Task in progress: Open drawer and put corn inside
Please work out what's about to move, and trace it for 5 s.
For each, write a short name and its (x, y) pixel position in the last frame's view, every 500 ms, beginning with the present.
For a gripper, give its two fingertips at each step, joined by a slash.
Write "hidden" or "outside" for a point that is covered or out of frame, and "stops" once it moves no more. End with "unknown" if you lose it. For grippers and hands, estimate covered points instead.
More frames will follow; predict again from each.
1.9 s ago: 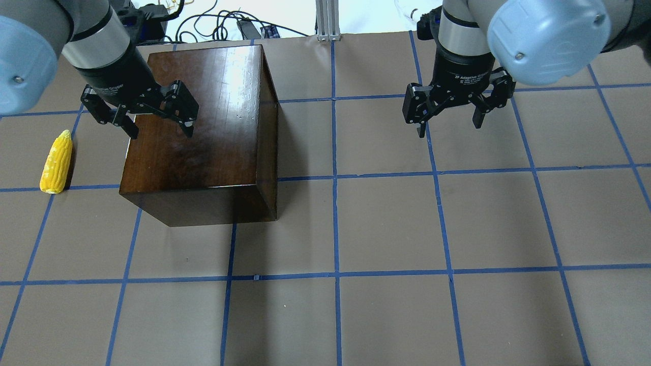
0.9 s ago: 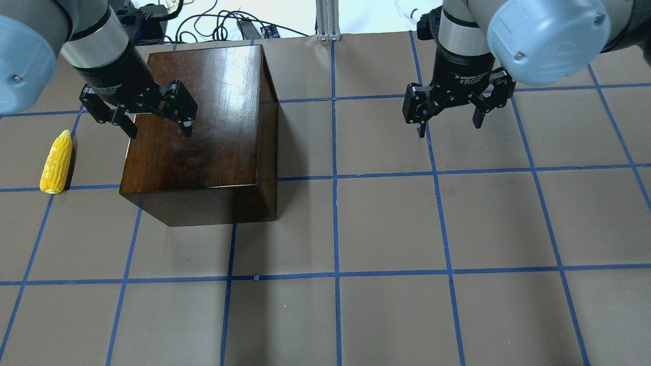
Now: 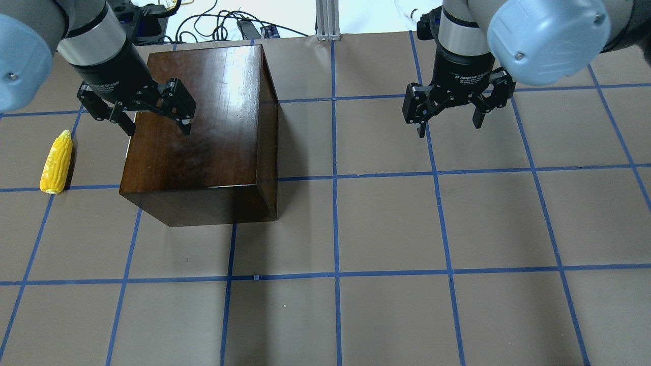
robot's left gripper: (136, 132)/(187, 130) (123, 130)/(175, 131) (125, 123)/(176, 124) (134, 123)/(184, 123) (135, 124)/(186, 123) (135, 127)/(186, 126) (134, 127)/(185, 127) (132, 126)/(183, 124) (122, 120)/(173, 118) (97, 112)/(145, 103) (59, 109)/(105, 101)

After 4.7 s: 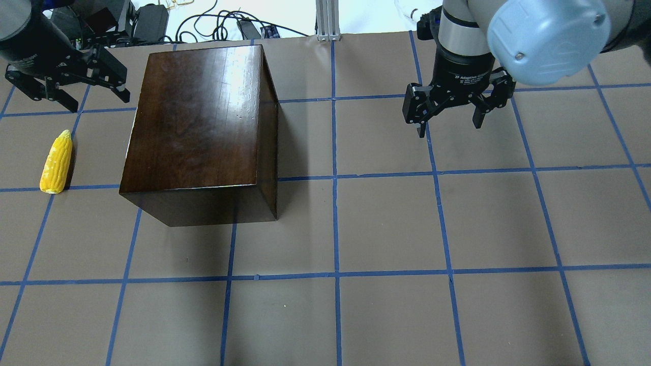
robot's left gripper: (82, 108)/(130, 98) (47, 111)/(91, 105) (48, 116)/(86, 113) (66, 125)/(98, 118) (88, 132)/(115, 122) (103, 141)/(129, 129) (112, 146)/(136, 133) (117, 148)/(140, 135) (120, 152)/(144, 139) stops

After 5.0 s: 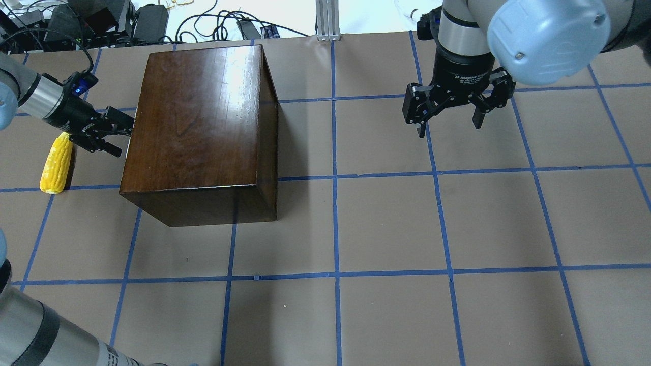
wooden drawer: hidden (172, 133) (170, 133) (166, 134) (162, 134) (149, 135) (144, 135) (139, 136) (134, 136) (130, 136) (125, 137)
robot's left gripper: (123, 153)/(146, 141) (119, 150)/(143, 138) (115, 148)/(139, 136) (110, 149)/(135, 139) (103, 146)/(128, 136) (94, 150)/(119, 139) (90, 148)/(114, 137) (82, 149)/(107, 138) (76, 147)/(101, 137) (71, 145)/(96, 136) (66, 145)/(92, 136)

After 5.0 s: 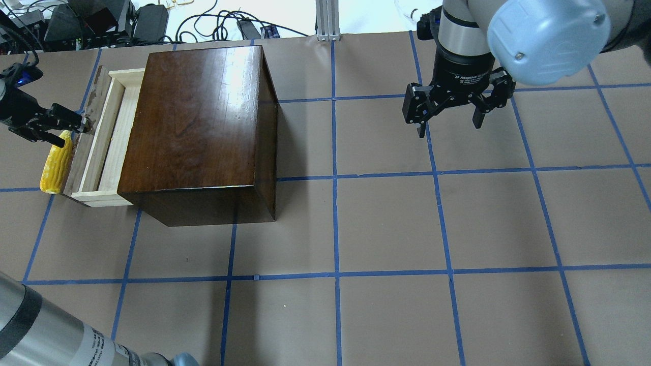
yellow corn cob: (57, 163) (57, 163) (57, 163) (57, 163) (57, 163) (57, 163) (57, 163) (48, 155) (35, 144) (22, 134) (20, 110)
robot's left gripper: (66, 145)/(92, 136) (58, 148)/(84, 139) (49, 141)/(76, 133) (21, 134)/(51, 126) (20, 149)/(51, 141) (32, 159)/(62, 152) (39, 167)/(69, 161) (47, 168)/(74, 162) (50, 162)/(64, 159) (24, 141)/(39, 138) (19, 112)/(30, 111)

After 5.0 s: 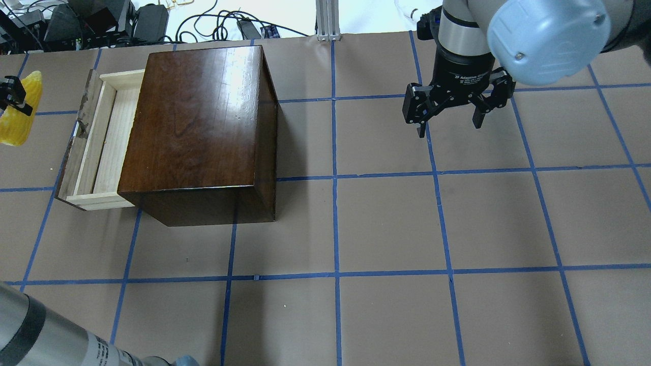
yellow corn cob: (20, 110) (43, 97) (90, 110) (100, 119) (111, 128) (115, 132) stops
robot's left gripper: (19, 112)/(30, 111) (50, 96)/(61, 95) (89, 112)/(100, 110) (103, 124)/(113, 122) (113, 132)/(123, 130) (115, 137)/(129, 133) (98, 129)/(133, 120) (82, 114)/(120, 105) (96, 91)/(140, 88) (131, 99)/(179, 101) (147, 118)/(196, 117)

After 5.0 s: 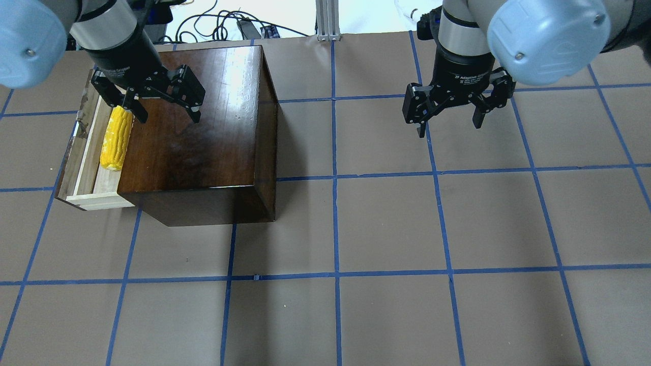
robot's left gripper: (147, 118)/(196, 117) (148, 134)/(197, 133) (148, 134)/(198, 130) (148, 135)/(198, 130) (146, 134)/(197, 130) (147, 136)/(198, 131) (149, 137)/(199, 133) (148, 135)/(198, 131) stops

